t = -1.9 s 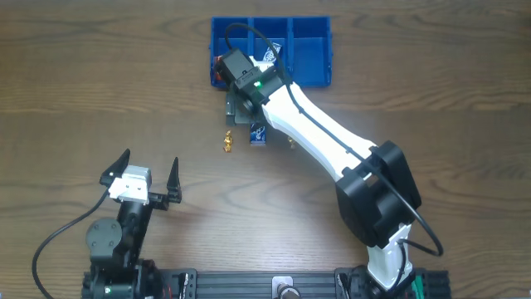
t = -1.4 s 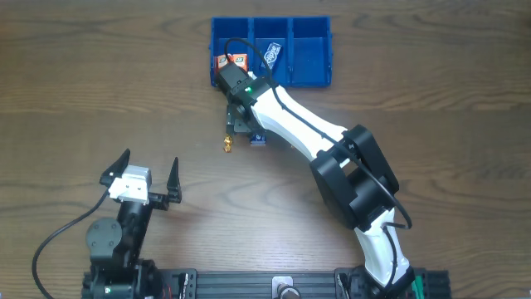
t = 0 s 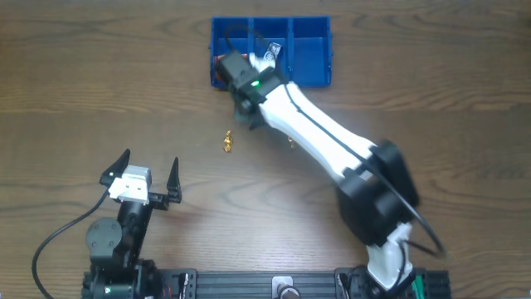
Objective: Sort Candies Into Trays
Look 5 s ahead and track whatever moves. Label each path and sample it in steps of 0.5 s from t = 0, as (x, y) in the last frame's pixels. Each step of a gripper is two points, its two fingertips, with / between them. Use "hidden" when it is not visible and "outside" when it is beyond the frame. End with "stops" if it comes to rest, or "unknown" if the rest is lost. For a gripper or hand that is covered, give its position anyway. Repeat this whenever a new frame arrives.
robot's right gripper: (253, 103)/(268, 104) (266, 7)/(283, 9) (265, 41)/(280, 42) (265, 47)/(280, 47) (264, 47)/(279, 47) (253, 46)/(289, 46) (255, 50)/(294, 50) (231, 85)/(275, 84) (206, 132)/(245, 128) (211, 144)/(243, 142) (215, 136)/(245, 136)

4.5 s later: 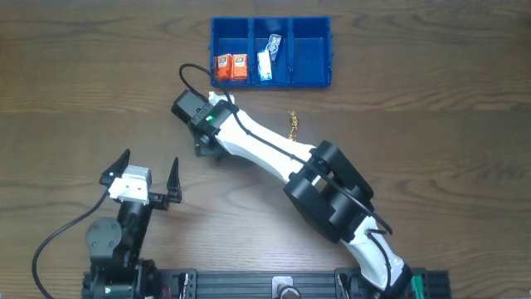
robot's right gripper: (211, 144)/(243, 142) (215, 136)/(245, 136) (220, 138)/(244, 138) (226, 139)/(238, 139) (229, 139)/(235, 139) (233, 136)/(239, 136) (282, 64)/(289, 65) (317, 44)/(324, 46) (311, 53)/(318, 54) (311, 49)/(318, 50) (298, 46)/(329, 50)

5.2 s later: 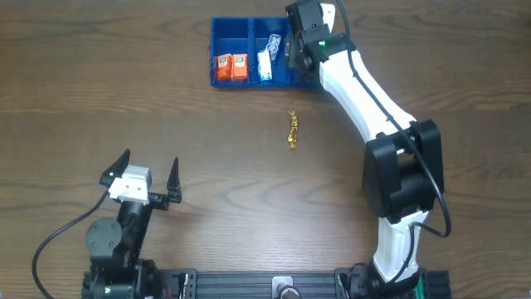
robot's right gripper: (298, 50)/(331, 54) (292, 85)/(326, 87) (278, 115)/(309, 116) (280, 137)/(310, 138) (283, 140)/(306, 140) (286, 139)/(300, 140) (290, 139)/(296, 139) (289, 126)/(295, 126) (312, 30)/(319, 31) (311, 47)/(318, 47) (295, 49)/(332, 49)

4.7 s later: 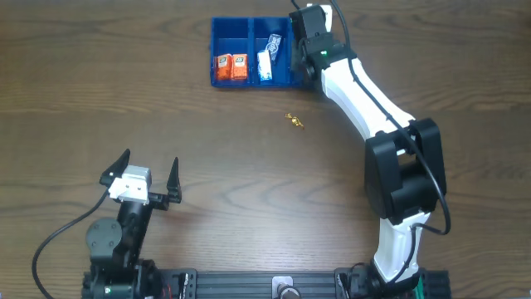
robot's right gripper: (310, 49)/(317, 50) (296, 55)/(334, 55) (277, 83)/(317, 78) (277, 103)/(313, 91) (279, 124)/(311, 111) (283, 121)/(309, 111) (288, 121)/(305, 115) (291, 122)/(303, 117) (294, 121)/(301, 118) (291, 117)/(296, 115) (296, 14)/(304, 13)

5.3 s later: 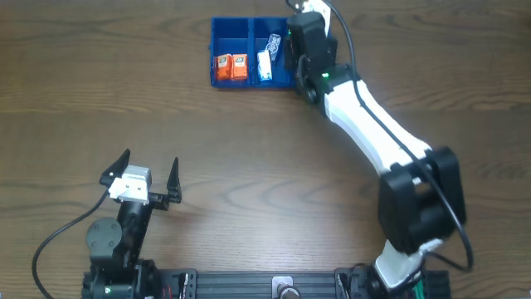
robot's right gripper: (303, 40)/(310, 40) (308, 54)/(314, 54) (293, 56)/(330, 59) (293, 57)/(330, 60) (329, 53)/(378, 58) (398, 133)/(448, 147) (382, 157)/(426, 167) (366, 153)/(411, 152) (362, 153)/(404, 154) (365, 153)/(411, 150) (365, 153)/(411, 150)

